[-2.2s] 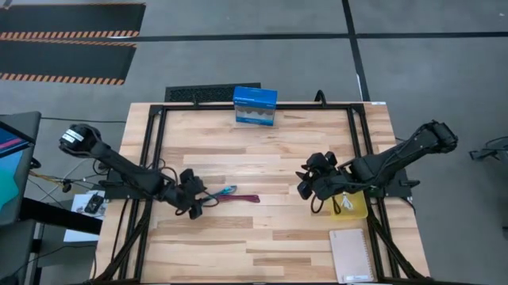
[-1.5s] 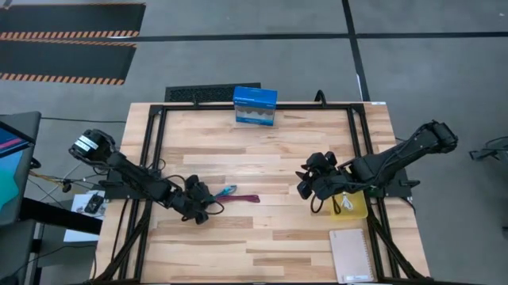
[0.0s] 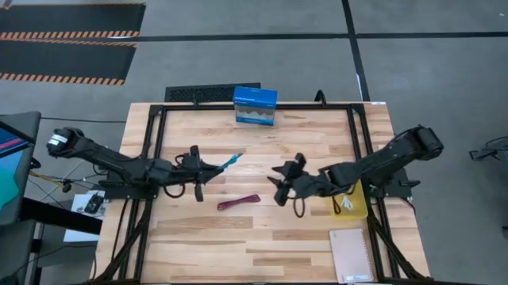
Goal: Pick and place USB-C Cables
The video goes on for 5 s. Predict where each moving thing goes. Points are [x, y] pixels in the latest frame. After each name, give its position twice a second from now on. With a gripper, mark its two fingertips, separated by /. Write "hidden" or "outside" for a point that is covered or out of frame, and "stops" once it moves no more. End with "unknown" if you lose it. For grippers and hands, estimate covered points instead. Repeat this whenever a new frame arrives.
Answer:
teal coiled cable: [228, 163] [222, 162] [219, 162] [232, 165] [241, 165] [244, 165] [246, 163] [246, 161] [251, 157] [279, 156] [312, 156]
robot's left gripper: [224, 169]/[224, 169] [225, 169]/[225, 169] [216, 168]/[216, 168] [234, 172]/[234, 172] [240, 172]/[240, 172] [243, 171]/[243, 171] [244, 172]/[244, 172] [246, 170]/[246, 174] [247, 174]/[244, 185] stops
robot's right gripper: [266, 178]/[271, 169] [243, 179]/[246, 169] [239, 173]/[241, 162] [238, 172]/[240, 161] [238, 171]/[240, 160] [238, 170]/[240, 160] [239, 166]/[240, 165] [241, 163]/[241, 162] [245, 160]/[245, 160] [271, 151]/[271, 151] [309, 162]/[309, 162]

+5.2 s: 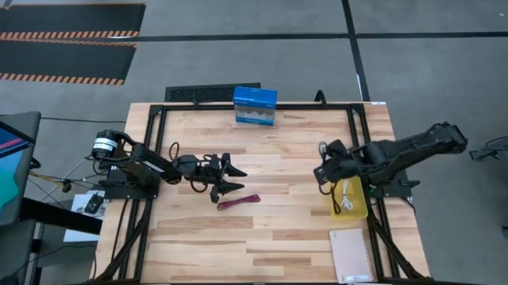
robot's right gripper: [322, 166]/[322, 166] [344, 176]/[344, 176] [356, 188]/[356, 187] [352, 191]/[352, 191] [352, 194]/[353, 194] [352, 195]/[353, 195] [351, 194]/[352, 194] [346, 194]/[347, 193] [344, 191]/[346, 191] [346, 193]/[347, 193] [345, 196]/[347, 195]

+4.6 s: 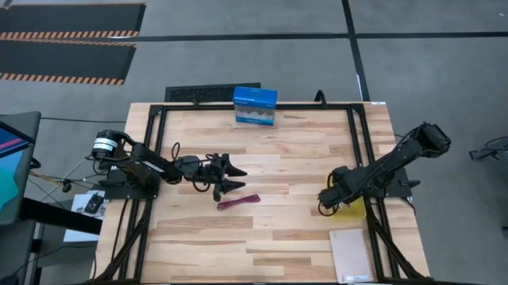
robot's left gripper: [247, 175]/[246, 184] [247, 174]/[246, 183] [247, 174]/[246, 183] [247, 174]/[246, 183] [247, 173]/[247, 181] [246, 178]/[245, 187] [238, 186]/[239, 194] [235, 196]/[236, 204] [237, 192]/[237, 200] [236, 193]/[236, 202] [232, 194]/[232, 202]
robot's right gripper: [346, 193]/[347, 193] [345, 196]/[347, 195] [343, 195]/[347, 194] [338, 194]/[345, 193] [339, 192]/[346, 190] [322, 192]/[329, 188] [283, 186]/[286, 180] [267, 164]/[270, 158] stops

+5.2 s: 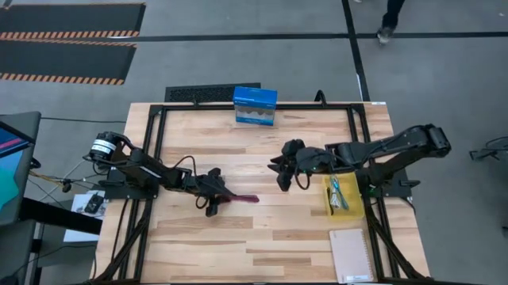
magenta coiled cable: [238, 199] [239, 191] [244, 184] [247, 173] [250, 161] [236, 155] [226, 155] [223, 159] [226, 161] [232, 162] [232, 160]
robot's left gripper: [231, 193]/[231, 200] [230, 192]/[230, 193] [236, 187]/[236, 187] [244, 180]/[244, 180] [245, 167]/[245, 168] [229, 162]/[229, 163] [222, 160]/[222, 161] [218, 168]/[218, 170] [223, 170]/[223, 171] [226, 170]/[226, 172] [226, 167]/[226, 168]
robot's right gripper: [267, 166]/[270, 161] [269, 171]/[272, 165] [269, 176]/[272, 171] [264, 173]/[266, 166] [265, 164]/[268, 157] [289, 150]/[292, 144] [259, 168]/[264, 160] [237, 175]/[241, 160] [229, 175]/[230, 160] [227, 171]/[228, 156] [226, 170]/[227, 158]

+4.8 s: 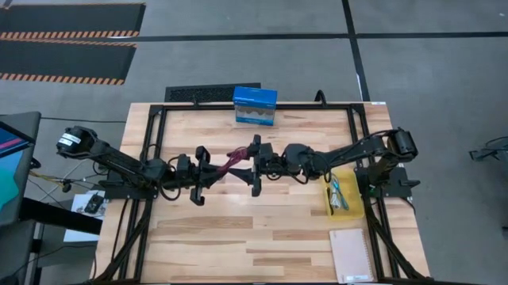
magenta coiled cable: [233, 161] [232, 159] [231, 157] [244, 138] [298, 150] hidden [337, 193] stops
robot's left gripper: [226, 170]/[226, 171] [229, 164]/[229, 165] [231, 166]/[231, 168] [235, 173]/[235, 182] [234, 180]/[235, 187] [236, 175]/[237, 183] [239, 161]/[238, 168] [245, 146]/[243, 152] [246, 153]/[242, 159] [230, 167]/[223, 175] [186, 124]/[184, 132]
robot's right gripper: [226, 169]/[228, 154] [227, 161]/[227, 157] [227, 157]/[227, 157] [240, 139]/[240, 139] [296, 160]/[296, 160] [335, 188]/[336, 187] [340, 191]/[341, 190] [342, 193]/[344, 192] [340, 192]/[347, 190] [300, 189]/[308, 181] [279, 125]/[283, 112]

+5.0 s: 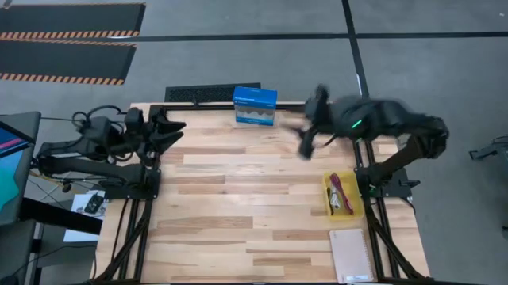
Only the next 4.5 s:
robot's left gripper: [186, 124]/[184, 132] [158, 124]/[157, 131] [184, 147]/[183, 154] [197, 157]/[196, 164] [198, 160]/[197, 167] [198, 160]/[198, 167] [198, 160]/[197, 166] [198, 159]/[198, 165] [197, 156]/[198, 163] [197, 155]/[198, 161]
robot's right gripper: [279, 125]/[283, 112] [325, 98]/[331, 88] [301, 119]/[303, 110] [298, 127]/[300, 121] [324, 127]/[323, 122] [332, 139]/[332, 135] [327, 145]/[326, 142] [326, 152]/[324, 148] [322, 155]/[321, 150] [321, 157]/[320, 152]

